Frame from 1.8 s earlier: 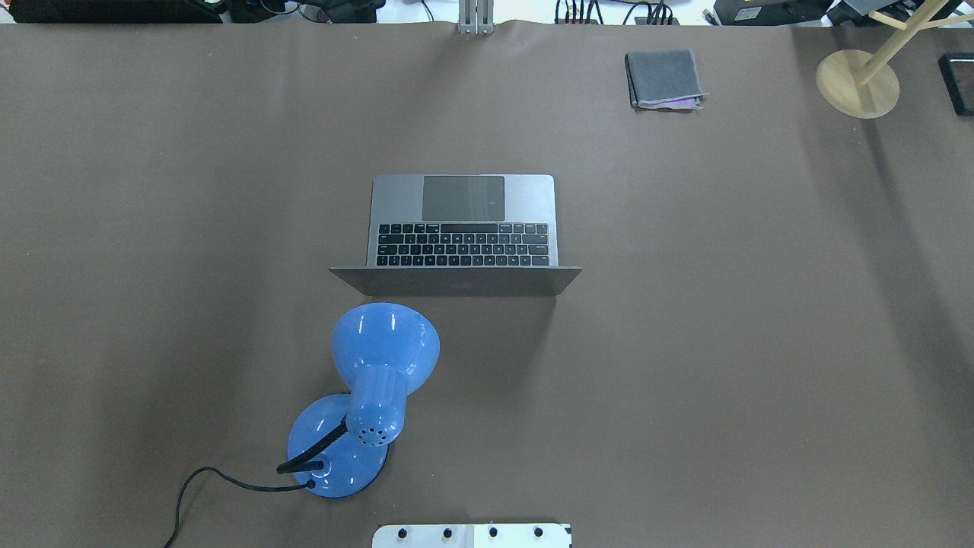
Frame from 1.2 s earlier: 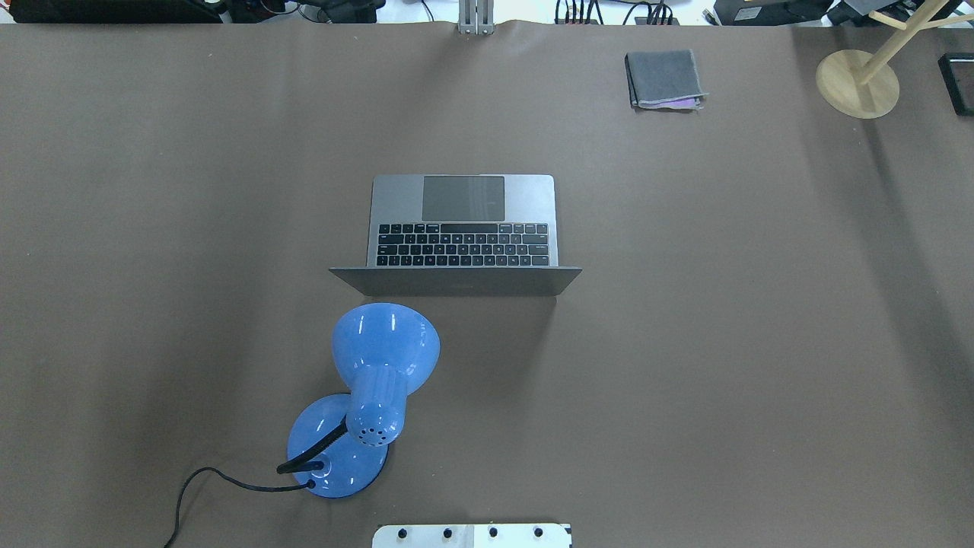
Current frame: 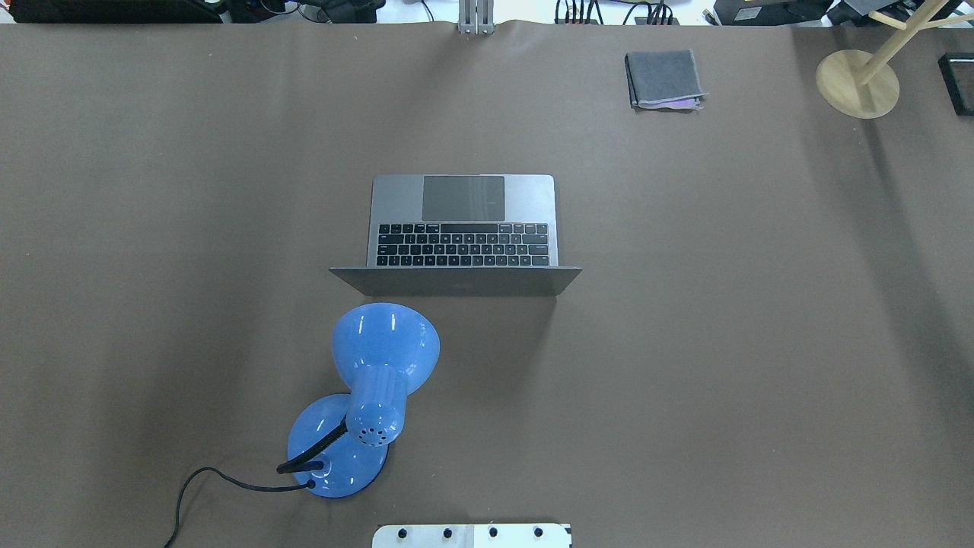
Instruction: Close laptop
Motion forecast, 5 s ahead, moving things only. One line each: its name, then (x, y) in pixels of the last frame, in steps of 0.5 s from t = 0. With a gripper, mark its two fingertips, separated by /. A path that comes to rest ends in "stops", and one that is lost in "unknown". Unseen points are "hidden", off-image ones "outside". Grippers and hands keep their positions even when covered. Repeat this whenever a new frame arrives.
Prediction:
robot's left gripper: outside outside outside (70, 151)/(129, 142) (172, 203)/(228, 189) (242, 239)/(288, 227) (265, 273)/(286, 269) (294, 324)/(294, 324) (326, 357)/(326, 357) (375, 357)/(375, 357) (382, 312)/(382, 312)
robot's right gripper: outside outside (962, 101)/outside (818, 116)/(868, 120) (680, 209)/(730, 212) (622, 278)/(672, 278) (628, 312)/(652, 311) (629, 334)/(629, 334) (599, 354)/(599, 354) (558, 337)/(558, 337) (538, 276)/(538, 276)

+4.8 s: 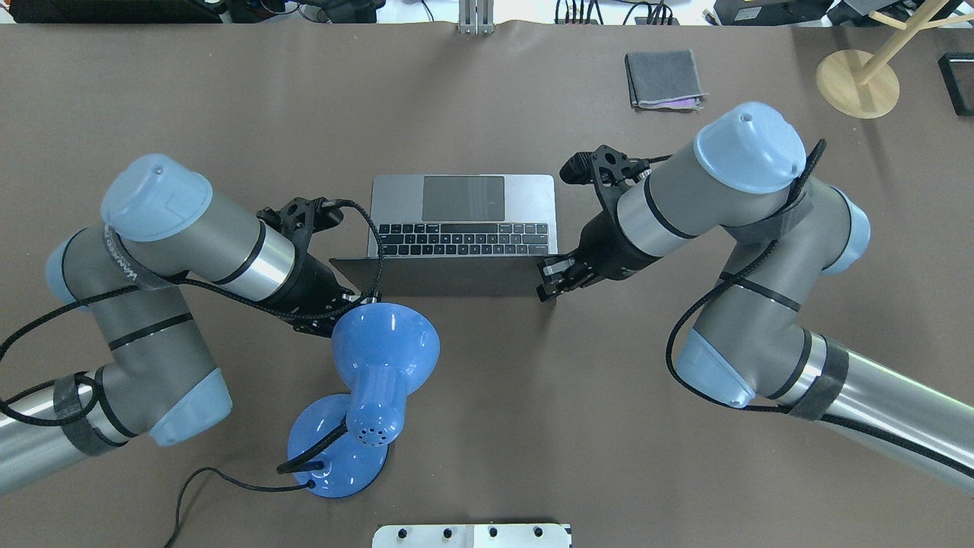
robot's left gripper: (383, 341)/(383, 341) (382, 255)/(382, 255) (383, 198)/(383, 198) (387, 184)/(387, 184) (389, 184)/(389, 184) (388, 187)/(388, 187) (390, 197)/(390, 197) (395, 192)/(395, 192) (377, 160)/(393, 155) (180, 110)/(234, 97) outside/(17, 122)
robot's right gripper: (542, 299)/(542, 299) (531, 254)/(531, 254) (520, 219)/(520, 219) (502, 186)/(502, 186) (499, 182)/(499, 182) (501, 186)/(501, 186) (491, 166)/(491, 166) (501, 133)/(501, 133) (555, 81)/(568, 83) (731, 43)/(779, 36) (929, 96)/outside

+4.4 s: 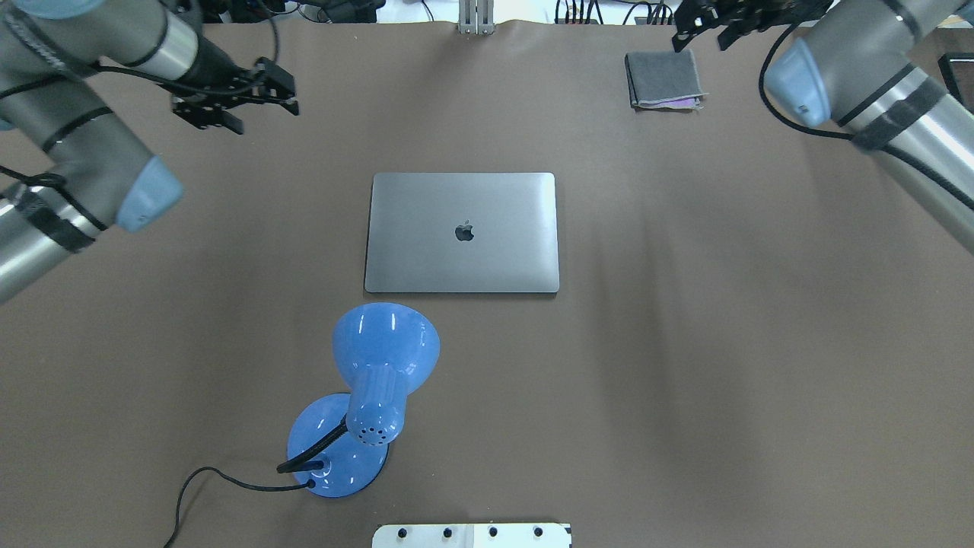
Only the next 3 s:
robot's left gripper: (245, 127)/(291, 111) (0, 103)/(64, 104) outside outside outside outside outside
robot's right gripper: (680, 48)/(720, 46) (885, 68)/(945, 55) outside outside outside outside outside

